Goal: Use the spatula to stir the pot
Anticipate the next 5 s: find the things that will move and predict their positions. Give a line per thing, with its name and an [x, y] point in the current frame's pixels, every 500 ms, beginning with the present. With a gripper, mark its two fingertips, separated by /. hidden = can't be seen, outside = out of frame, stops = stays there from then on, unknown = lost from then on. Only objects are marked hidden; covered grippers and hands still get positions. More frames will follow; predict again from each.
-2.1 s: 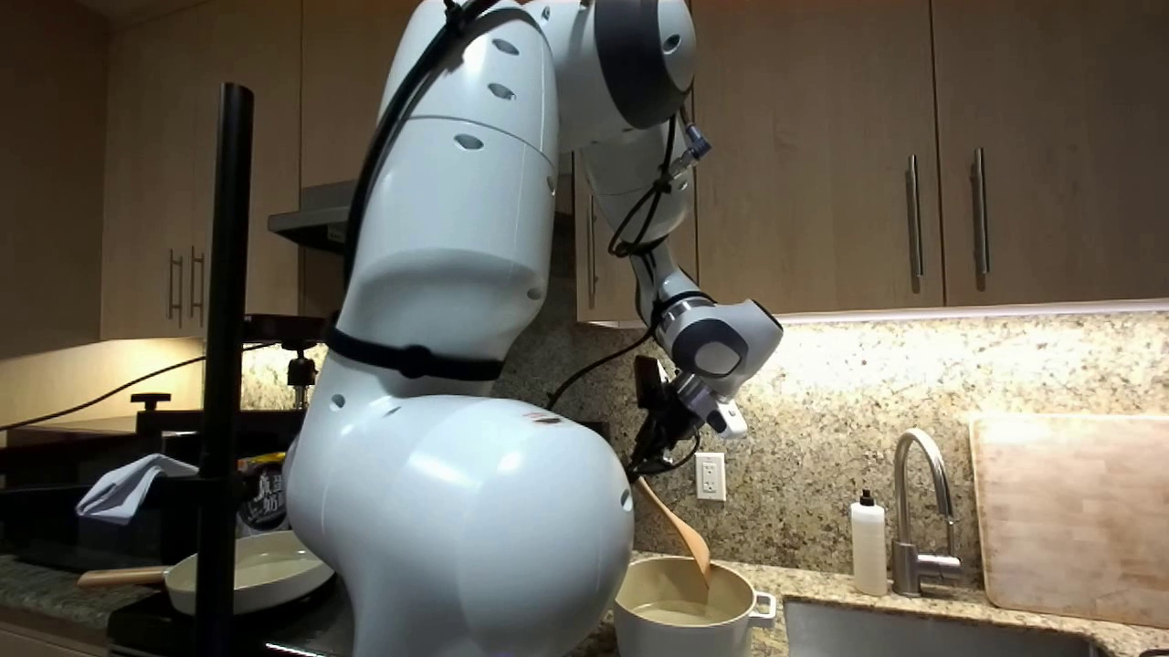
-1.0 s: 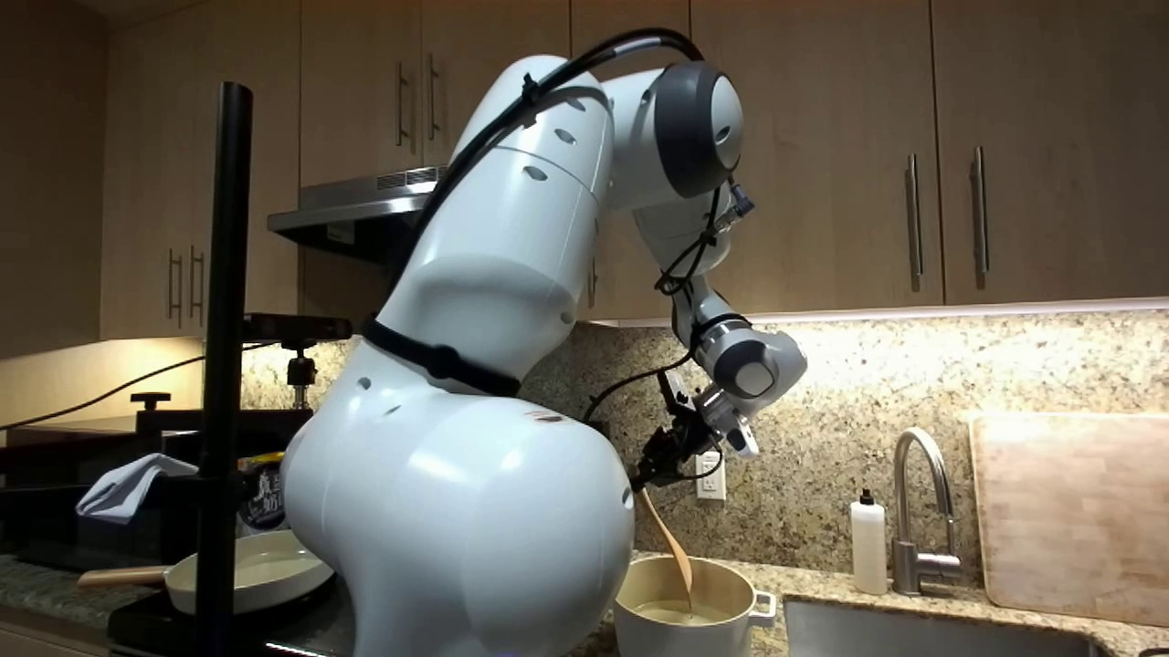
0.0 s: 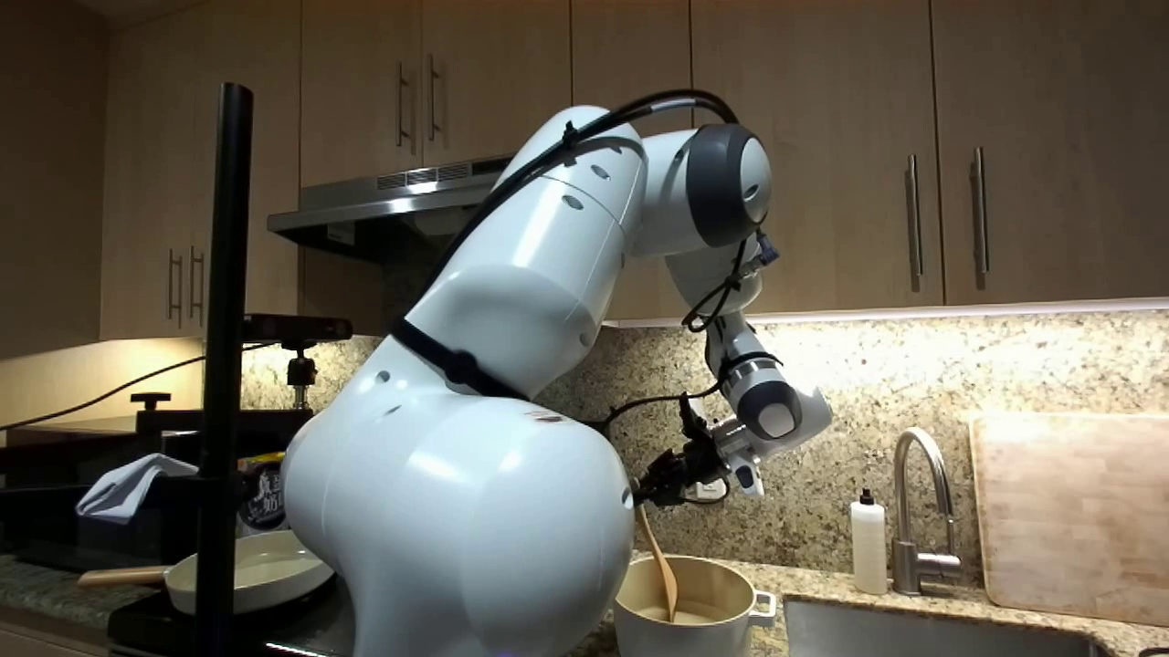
wooden spatula: [658, 560] [665, 562] [677, 572] [674, 577] [663, 569] [658, 551] [667, 545] [669, 554] [670, 562] [670, 569] [667, 575]
gripper: [628, 505]/[628, 496] [632, 507]/[633, 499] [629, 518]/[633, 509] [618, 529]/[623, 520] [607, 512]/[612, 503] [618, 496]/[620, 487] [635, 492]/[636, 482] [641, 506]/[642, 497] [641, 510]/[644, 501] [641, 513]/[644, 504] [633, 519]/[639, 509]

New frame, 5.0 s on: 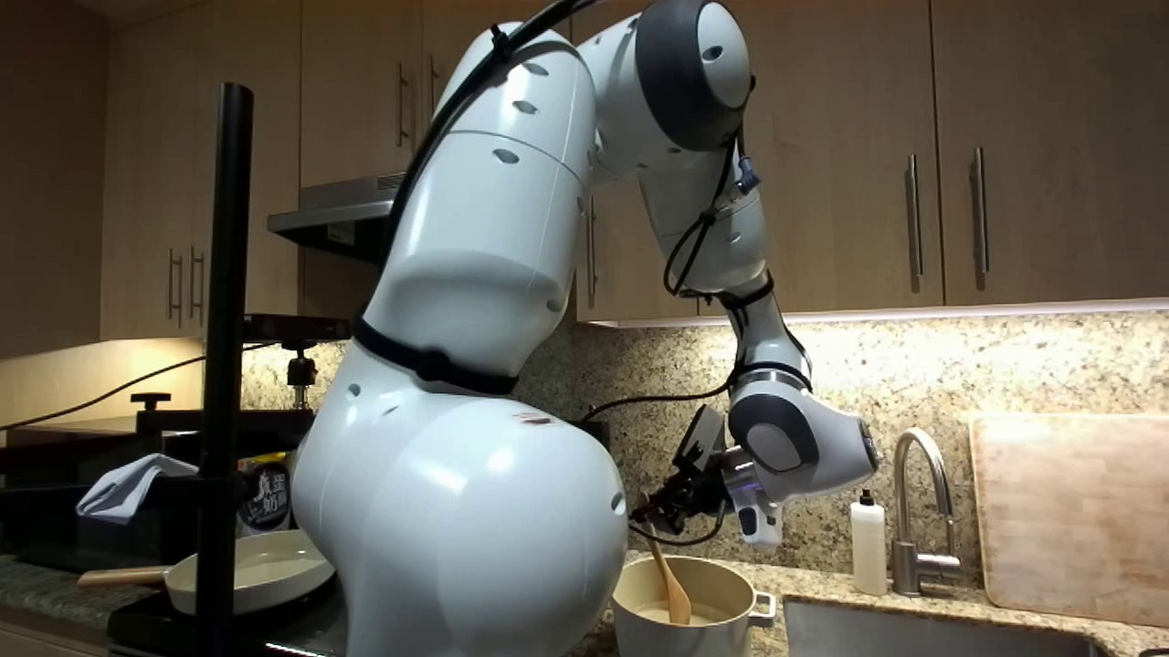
wooden spatula: [667, 575] [698, 572] [707, 557] [693, 559] [684, 557] [681, 556] [683, 559] [694, 564] [685, 573] [668, 580] [651, 561]
gripper: [633, 519]/[639, 509] [653, 511]/[659, 501] [655, 495]/[660, 485] [647, 503]/[650, 494] [648, 505]/[648, 497] [634, 507]/[634, 499] [645, 507]/[645, 500] [655, 509]/[657, 502] [629, 528]/[632, 520] [599, 533]/[603, 525] [581, 507]/[583, 499]

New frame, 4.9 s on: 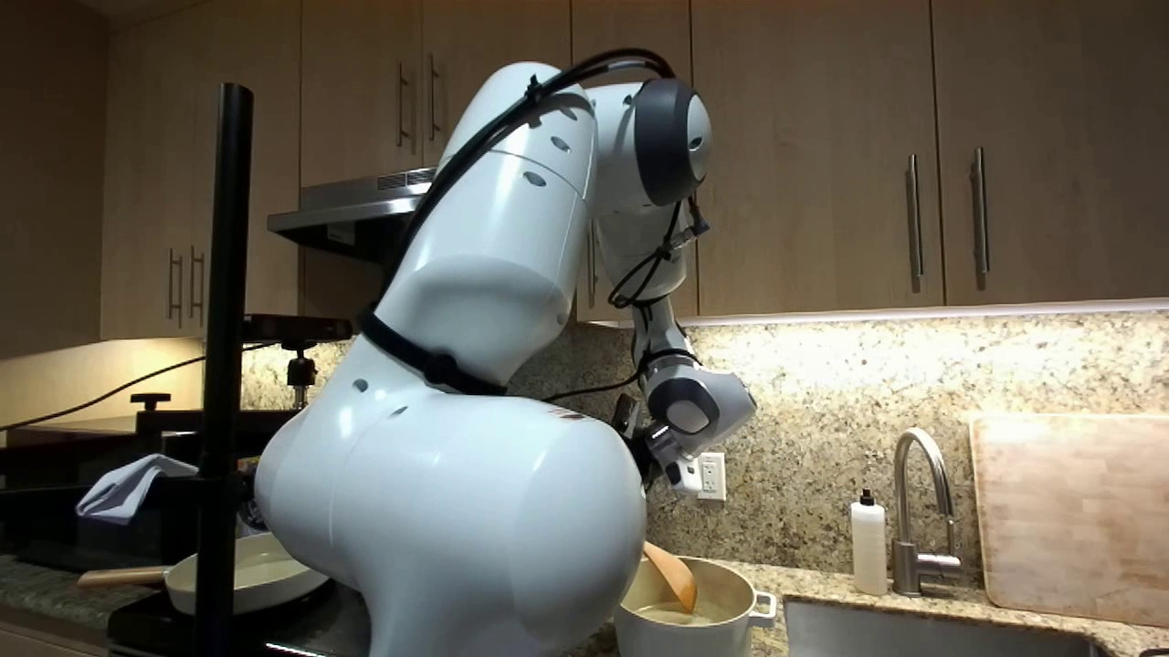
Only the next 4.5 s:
wooden spatula: [652, 560] [646, 562] [639, 564] [632, 568] [642, 594] [659, 613] stops
gripper: [580, 509]/[583, 500] [586, 505]/[588, 497] [578, 514]/[579, 507] [568, 525]/[568, 518] [568, 525]/[567, 510] [575, 524]/[573, 501] [580, 524]/[578, 500] [581, 553]/[582, 525] [592, 571]/[577, 545] [655, 461]/[620, 464]

